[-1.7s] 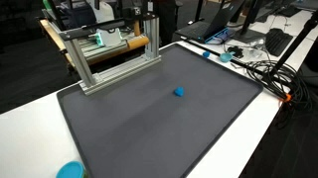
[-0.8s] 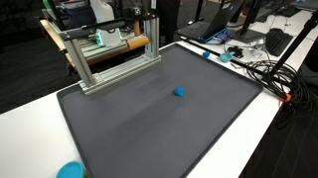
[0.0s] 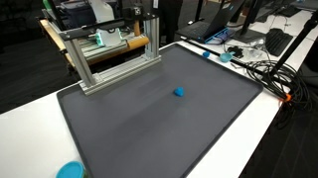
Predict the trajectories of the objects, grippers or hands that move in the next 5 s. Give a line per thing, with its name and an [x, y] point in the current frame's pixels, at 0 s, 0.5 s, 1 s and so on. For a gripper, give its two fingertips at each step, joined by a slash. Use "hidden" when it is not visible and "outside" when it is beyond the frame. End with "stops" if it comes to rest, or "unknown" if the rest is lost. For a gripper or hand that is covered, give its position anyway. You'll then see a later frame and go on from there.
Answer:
gripper: outside outside [126, 4]/[145, 2] [126, 5]/[144, 3] [127, 8]/[145, 6] [127, 8]/[145, 6] [127, 9]/[144, 7] [128, 11]/[144, 8] [129, 13]/[143, 11] stops

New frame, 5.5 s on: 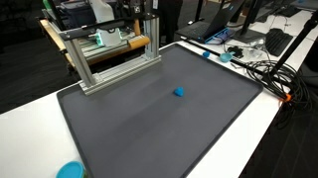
wooden roller with black grip: [138, 31] [137, 31] [138, 31] [139, 31] [140, 32] [140, 32] [141, 32] [148, 28] [154, 35] [160, 44] [167, 52]
gripper: [130, 15]/[142, 12] [130, 15]/[139, 13] [132, 14]/[141, 13] [132, 13]/[145, 13] [134, 13]/[143, 13] [134, 14]/[144, 12] [135, 14]/[142, 12] [140, 6]/[149, 4] outside [153, 22]/[165, 21] [165, 33]/[175, 31]

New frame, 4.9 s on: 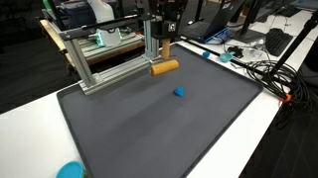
wooden roller with black grip: [165, 51] [174, 59] [183, 66] [182, 69] [180, 72] [180, 75] [180, 78] [179, 79] [178, 77] [177, 75] [177, 73]
gripper: [161, 29]/[172, 28] [180, 49]/[188, 46] [182, 50]/[190, 48] [179, 53]/[188, 50] [178, 56]/[186, 53] [176, 60]/[185, 57] [176, 63]/[185, 60] [175, 63]/[184, 60] [174, 62]/[183, 59] [174, 63]/[183, 60] [171, 63]/[180, 60]

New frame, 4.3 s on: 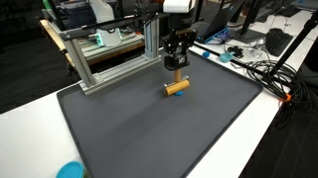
wooden roller with black grip: [177, 76] [177, 74] [177, 72] [178, 71] [185, 69] [179, 74] [180, 76] [178, 78] [176, 76] stops
gripper: [173, 62]/[182, 59] [173, 63]/[182, 61] [170, 66]/[179, 63] [177, 57]/[185, 54] [184, 54]/[192, 51] [177, 60]/[185, 57] [178, 62]/[186, 59] [174, 64]/[183, 61] stops

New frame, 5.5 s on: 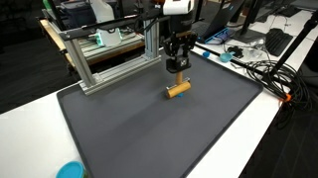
wooden roller with black grip: [179, 79] [177, 77] [177, 78] [177, 79] [178, 79] [181, 81] [184, 83] [188, 85] [186, 78] [180, 78] [177, 80]
gripper: [175, 65]/[184, 62] [173, 64]/[181, 61] [173, 65]/[182, 62] [174, 66]/[183, 64] [175, 66]/[184, 63] [179, 66]/[187, 63] [180, 70]/[189, 67] [183, 75]/[192, 71] [187, 61]/[196, 58] [177, 63]/[186, 60] [174, 67]/[183, 64]

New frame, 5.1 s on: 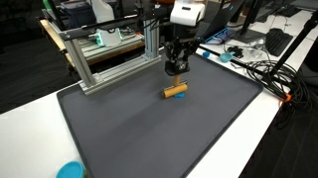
wooden roller with black grip: [176, 80] [173, 78] [170, 76] [169, 73] [175, 72] [182, 59] [181, 61] [182, 60] [177, 57] [171, 63] [175, 72]
gripper: [174, 67]/[183, 65] [174, 69]/[183, 66] [173, 68]/[182, 66] [168, 67]/[177, 65] [178, 61]/[185, 57] [187, 42]/[191, 38] [185, 44]/[186, 38] [191, 44]/[188, 37] [181, 39]/[175, 33] [176, 46]/[169, 40] [179, 61]/[173, 56]

